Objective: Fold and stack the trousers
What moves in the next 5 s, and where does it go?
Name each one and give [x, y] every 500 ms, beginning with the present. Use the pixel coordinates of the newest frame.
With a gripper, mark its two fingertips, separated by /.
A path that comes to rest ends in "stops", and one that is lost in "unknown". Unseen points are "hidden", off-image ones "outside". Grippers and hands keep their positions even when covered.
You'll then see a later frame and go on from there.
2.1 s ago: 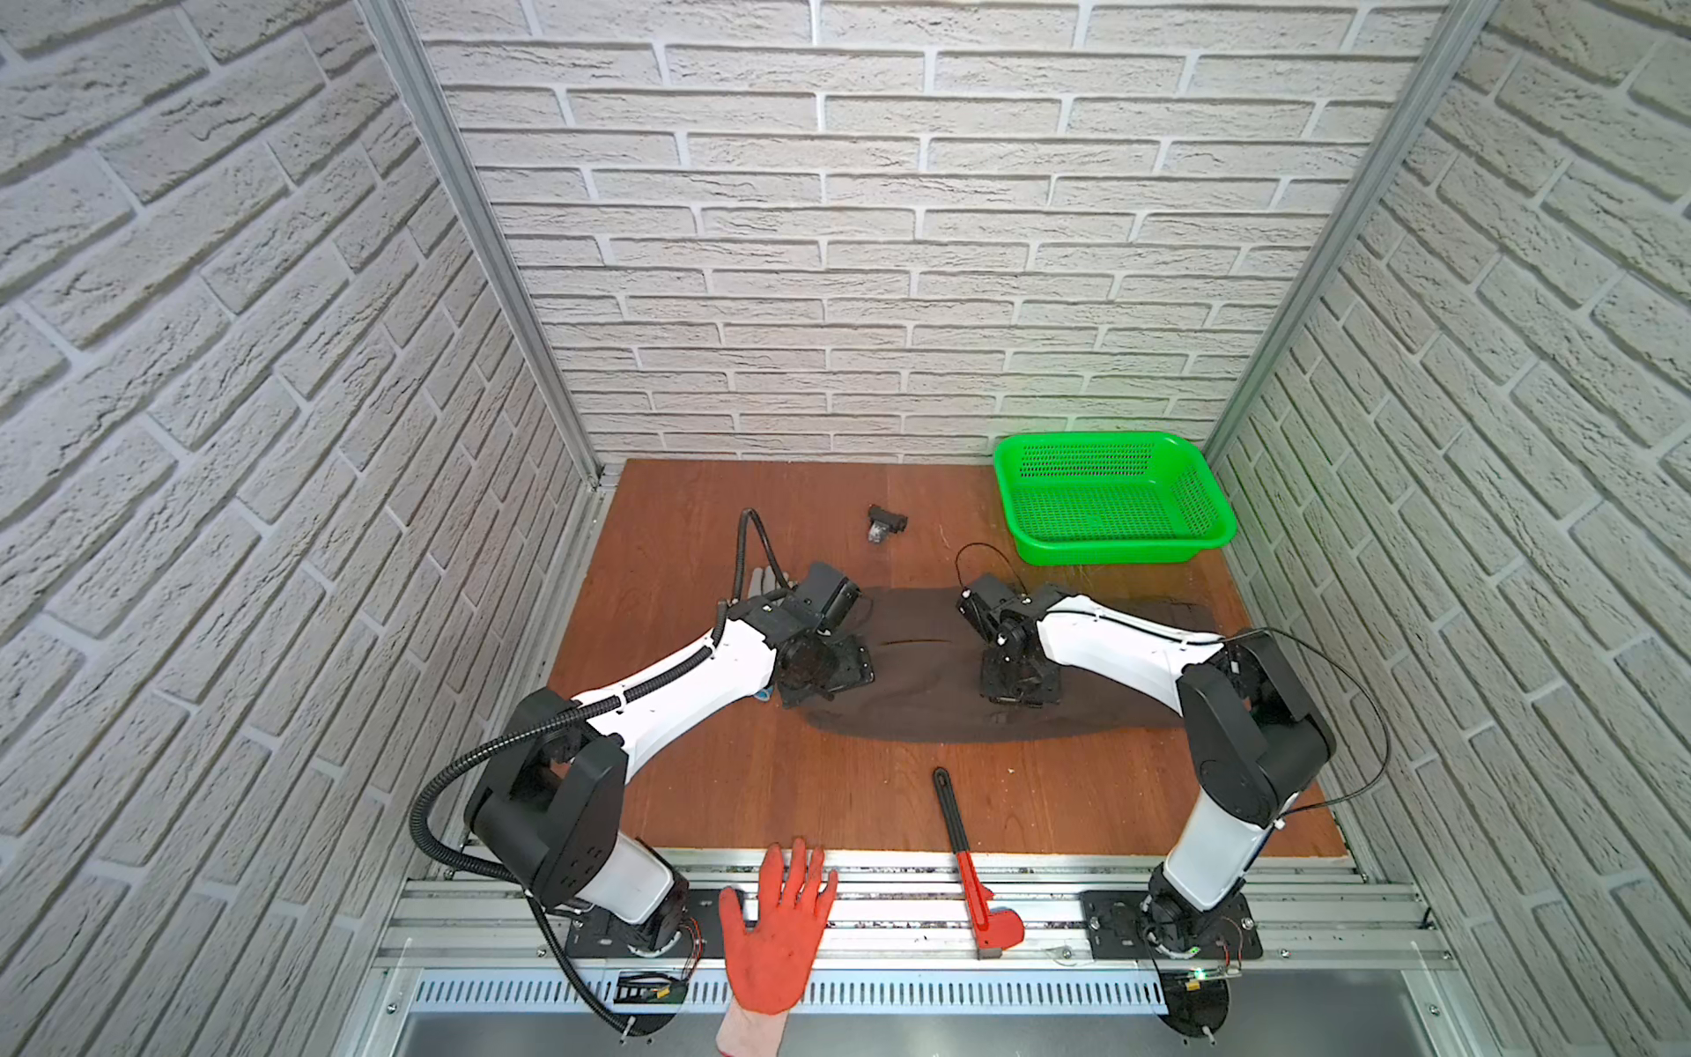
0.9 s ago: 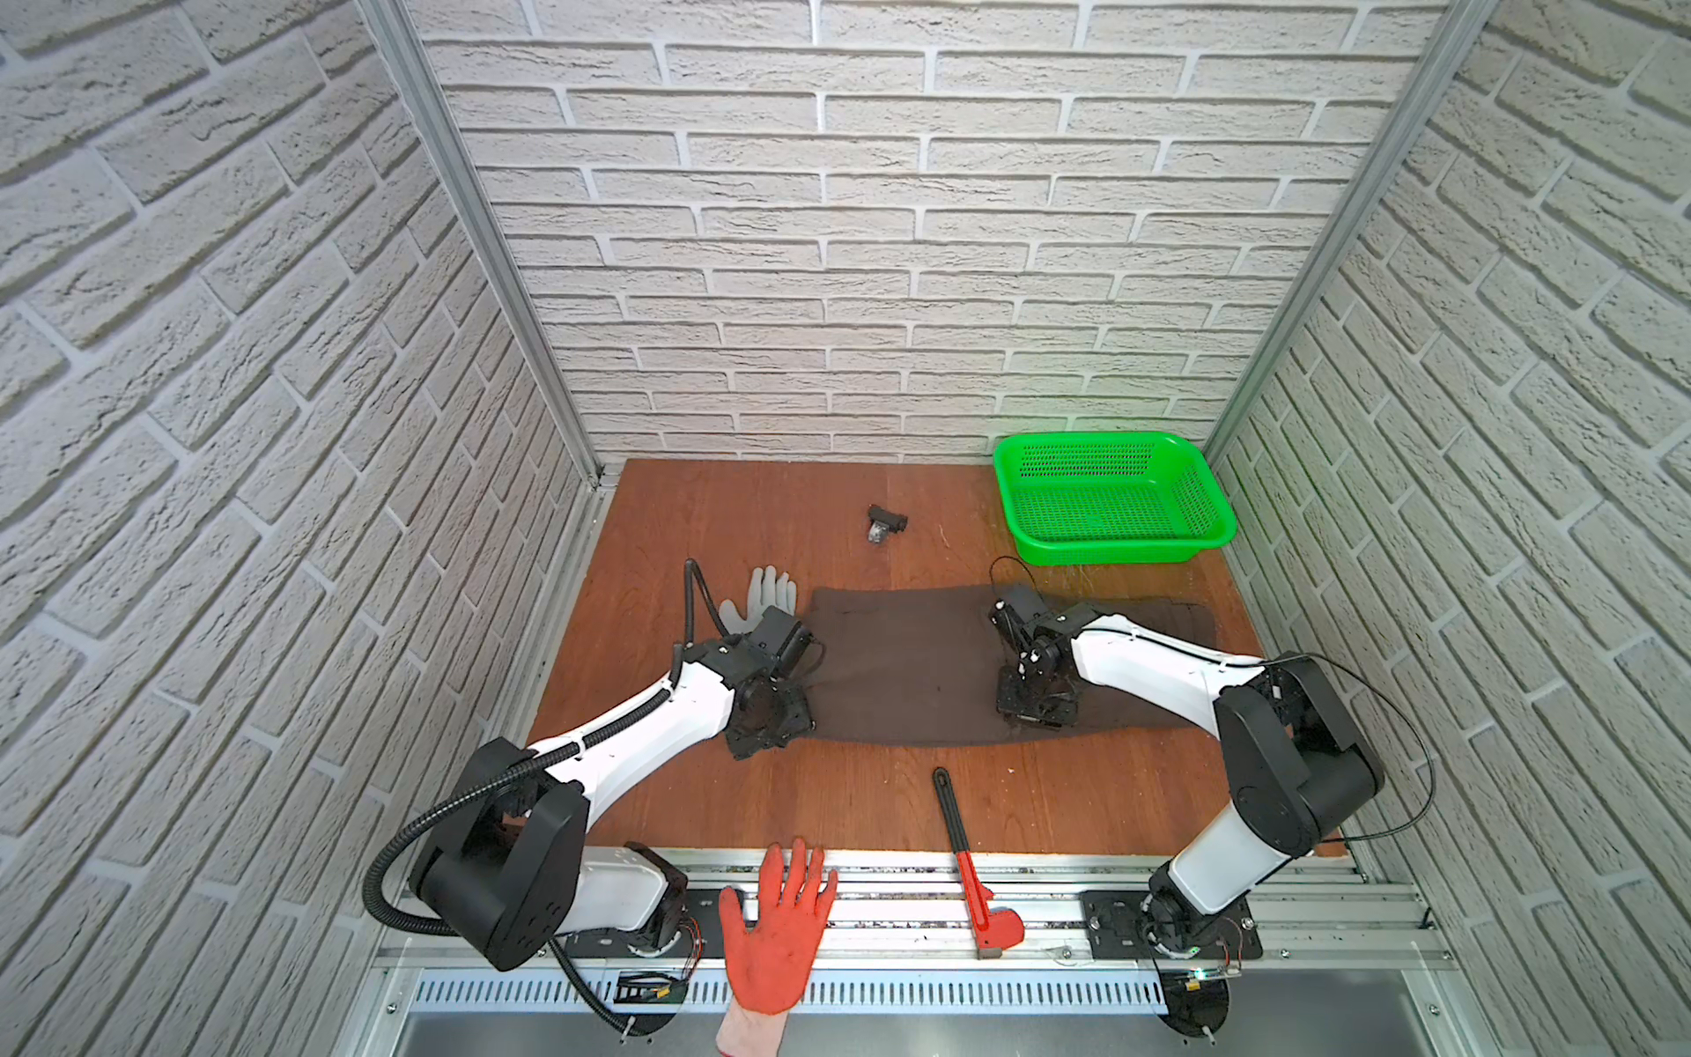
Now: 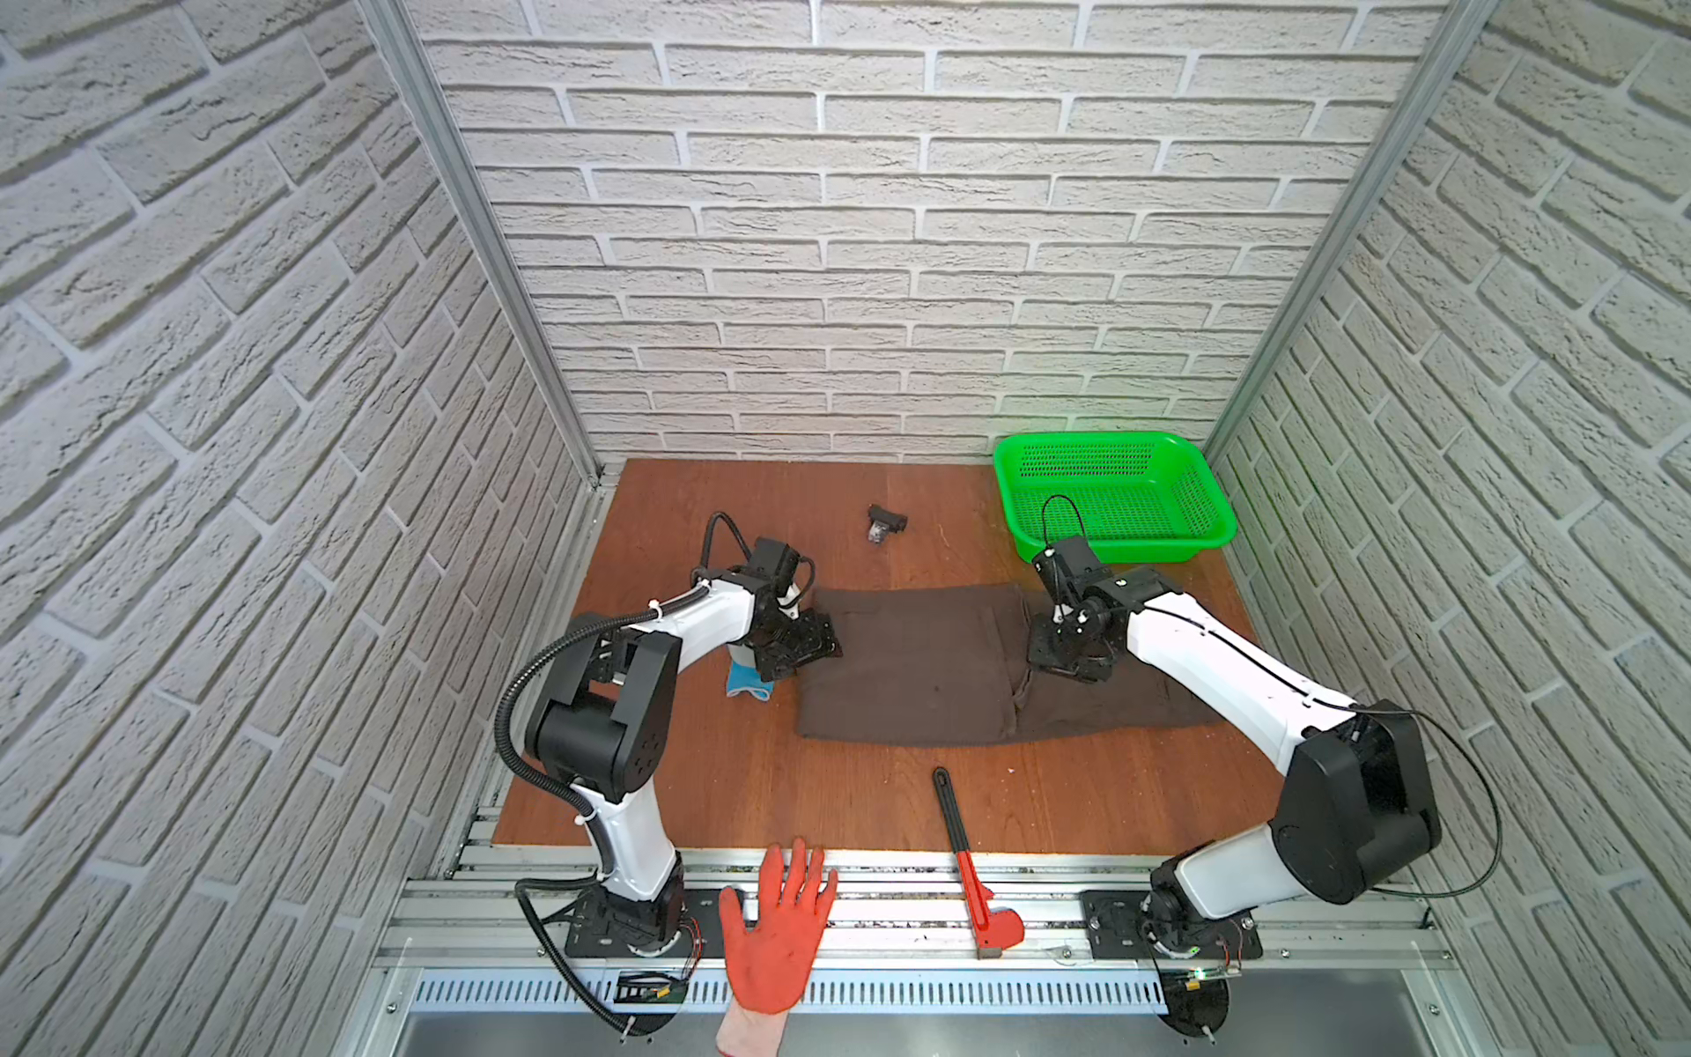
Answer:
brown trousers: [993, 663] [993, 663] [914, 669] [839, 673] [798, 671] [798, 671] [795, 666] [795, 663] [796, 663] [806, 662] [838, 663]
grey glove with blue cuff: [758, 632] [758, 632] [736, 626] [712, 621] [687, 624] stops
left gripper: [822, 658]/[832, 642] [830, 663]/[838, 653] [740, 660]/[751, 650] [659, 657]/[672, 646] [631, 650]/[645, 639] [631, 650]/[644, 639] [624, 650]/[637, 639] [624, 650]/[637, 639] [624, 650]/[637, 639] [649, 646]/[662, 636] [736, 638]/[750, 631]
right gripper: [1052, 671]/[1081, 676] [1070, 669]/[1096, 674] [1062, 654]/[1082, 665] [1049, 641]/[1065, 657] [1014, 634]/[1027, 647] [991, 628]/[1004, 641] [991, 602]/[1001, 613] [990, 591]/[1000, 604] [988, 606]/[999, 619] [983, 622]/[997, 632] [997, 630]/[1010, 641]

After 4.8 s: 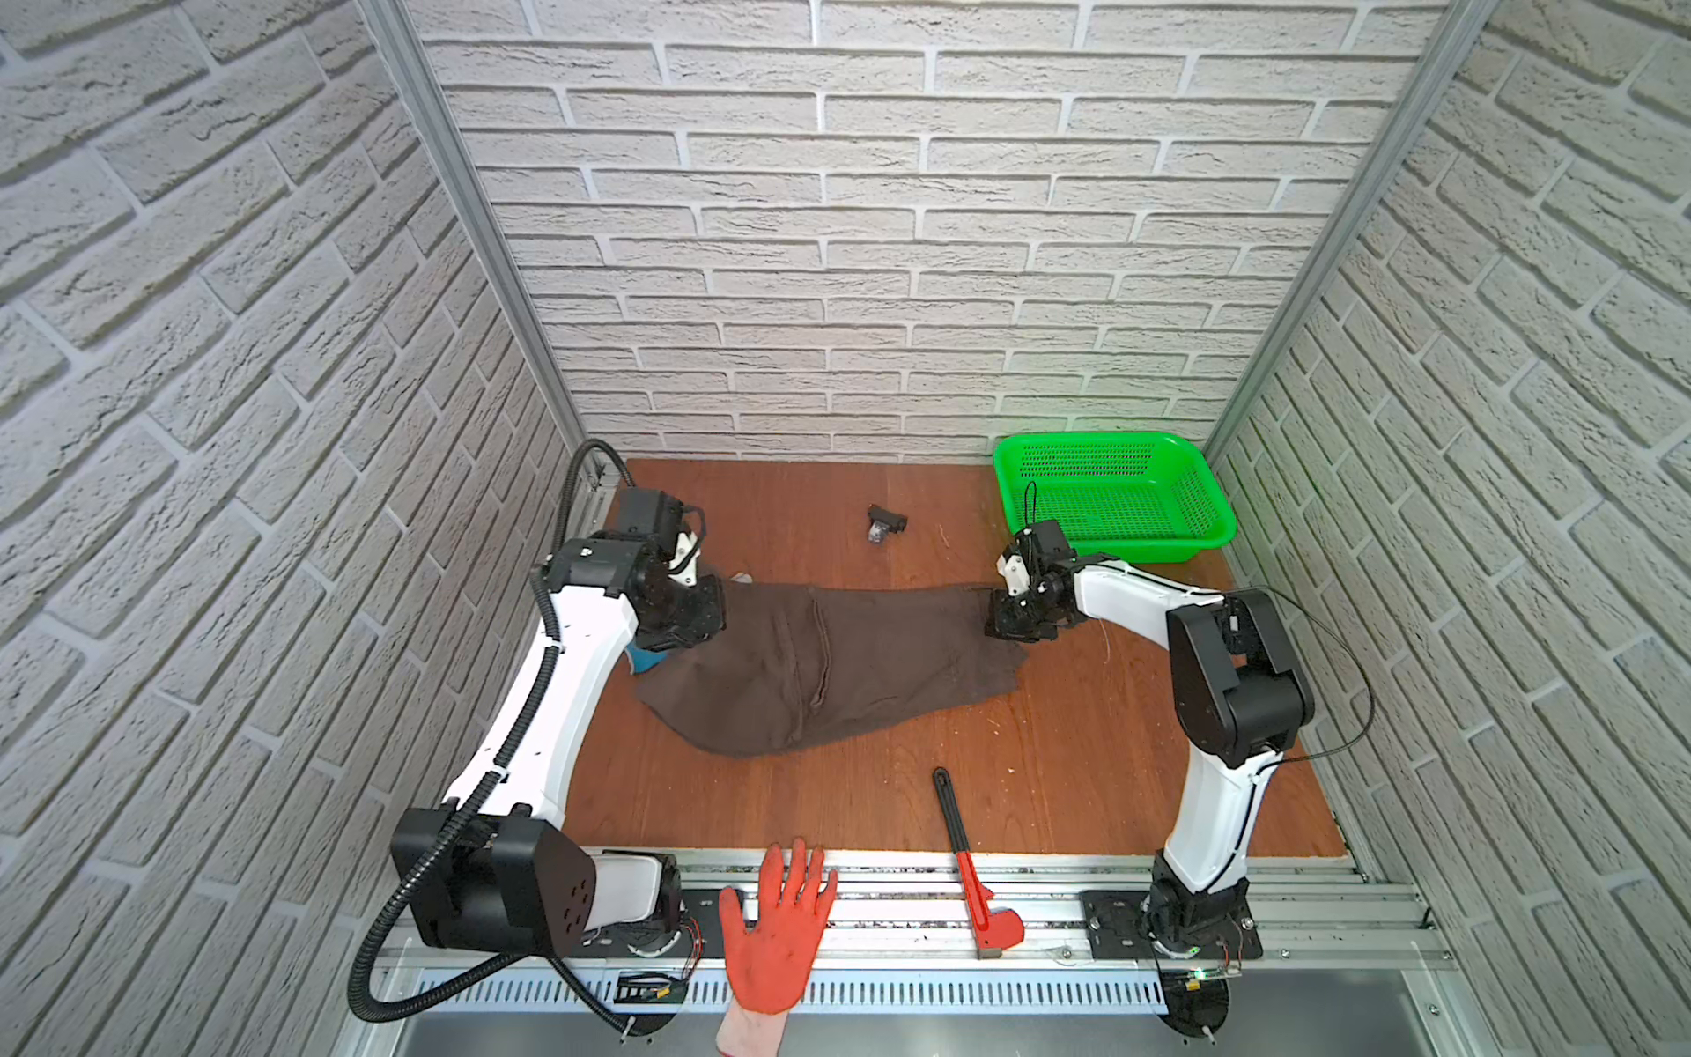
brown trousers: [819, 661] [865, 667] [897, 670] [907, 665] [912, 658] [923, 654] [925, 651] [910, 639] [839, 624] [806, 617] [780, 595]
grey glove with blue cuff: [687, 624] [687, 624] [687, 624] [687, 624] [687, 624] [687, 624] [687, 624] [687, 624] hidden [655, 618] [642, 619]
left gripper: [687, 639]/[700, 632] [809, 636]/[824, 630] [898, 631]/[914, 626] [939, 621]/[955, 616] [964, 624]/[980, 618] [998, 610]/[1018, 601] [928, 637]/[953, 627] [862, 647]/[882, 638] [793, 626]/[811, 620] [815, 630]/[831, 625] [815, 618]/[830, 613]
right gripper: [996, 626]/[1009, 637] [998, 636]/[1011, 647] [999, 642]/[1012, 653] [999, 643]/[1013, 653] [1004, 647]/[1017, 658] [1037, 614]/[1050, 632] [1003, 631]/[1021, 643] [972, 645]/[989, 656] [896, 635]/[912, 646] [896, 600]/[909, 617] [934, 590]/[942, 612]

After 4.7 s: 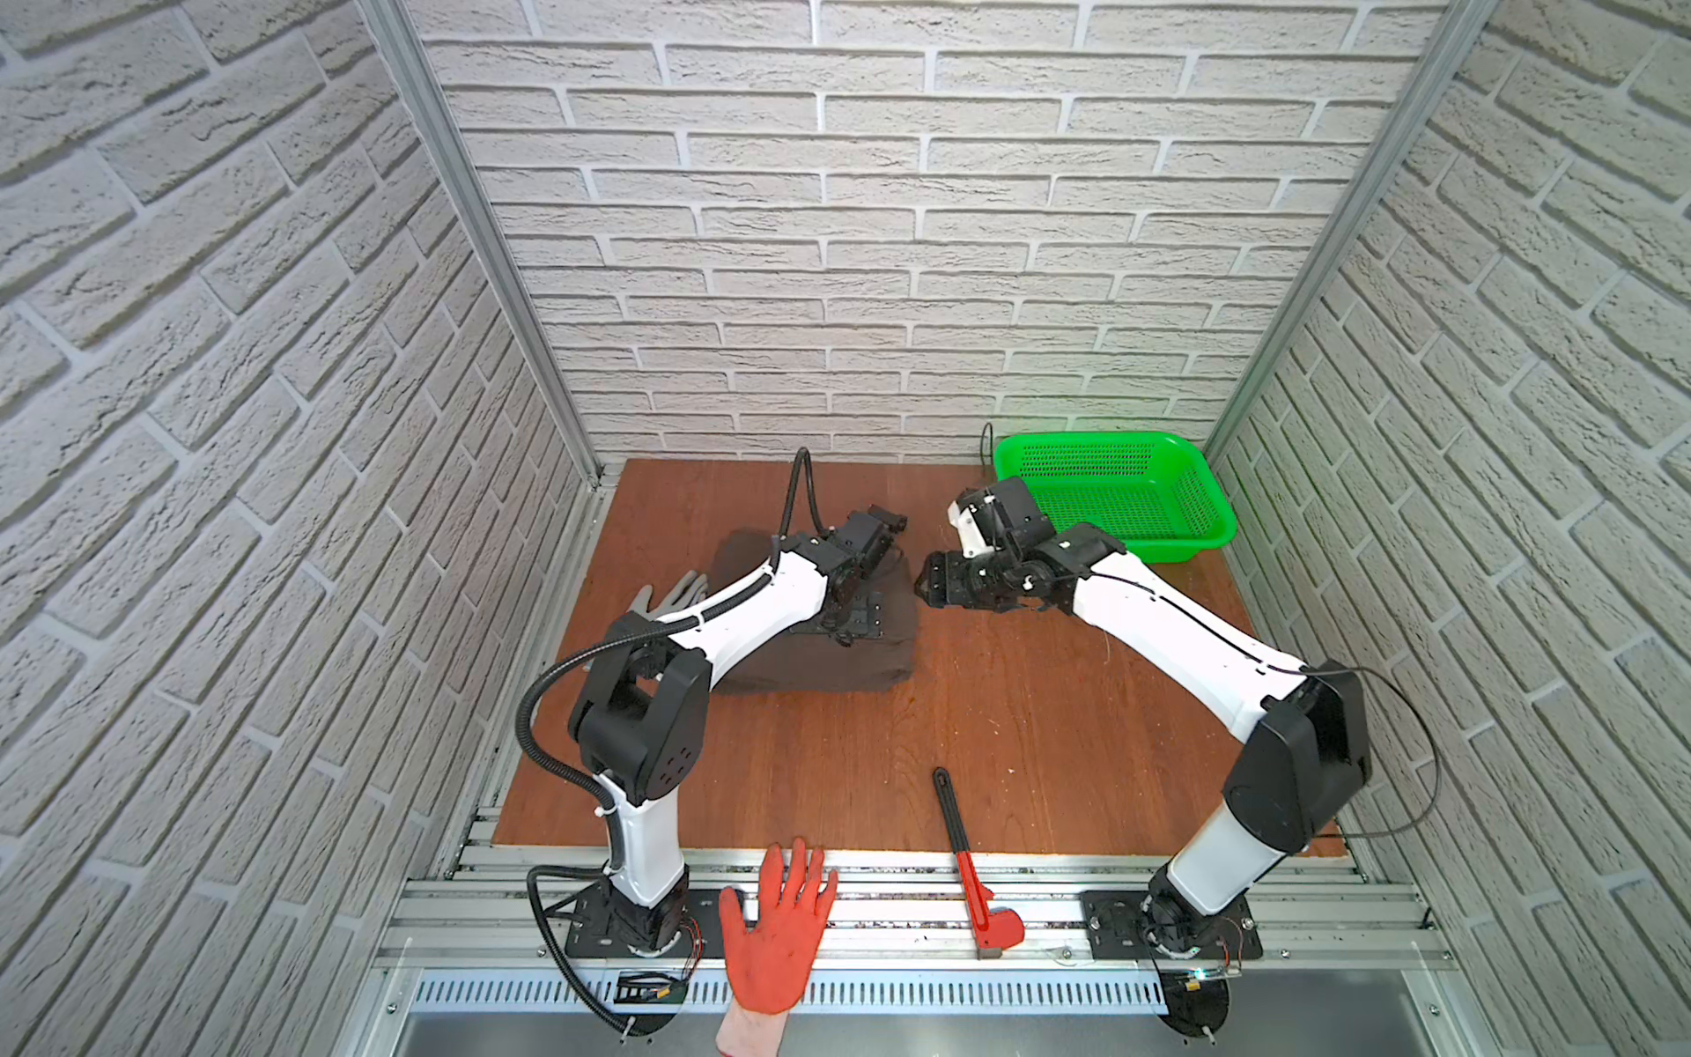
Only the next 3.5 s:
brown trousers: [806, 616] [763, 582] [723, 551] [698, 536] stops
grey glove with blue cuff: [655, 618] [633, 620] [617, 622] [624, 626] [624, 626] hidden hidden hidden
left gripper: [848, 639]/[864, 634] [792, 604]/[808, 599] [745, 569]/[761, 563] [735, 539]/[748, 524] [725, 551]/[731, 515] [665, 622]/[699, 619] stops
right gripper: [919, 581]/[930, 602] [943, 596]/[951, 619] [962, 608]/[968, 632] [972, 606]/[977, 630] [1015, 599]/[1022, 622] [1067, 611]/[1097, 615] [1072, 636]/[1106, 636] [1066, 640]/[1100, 640]

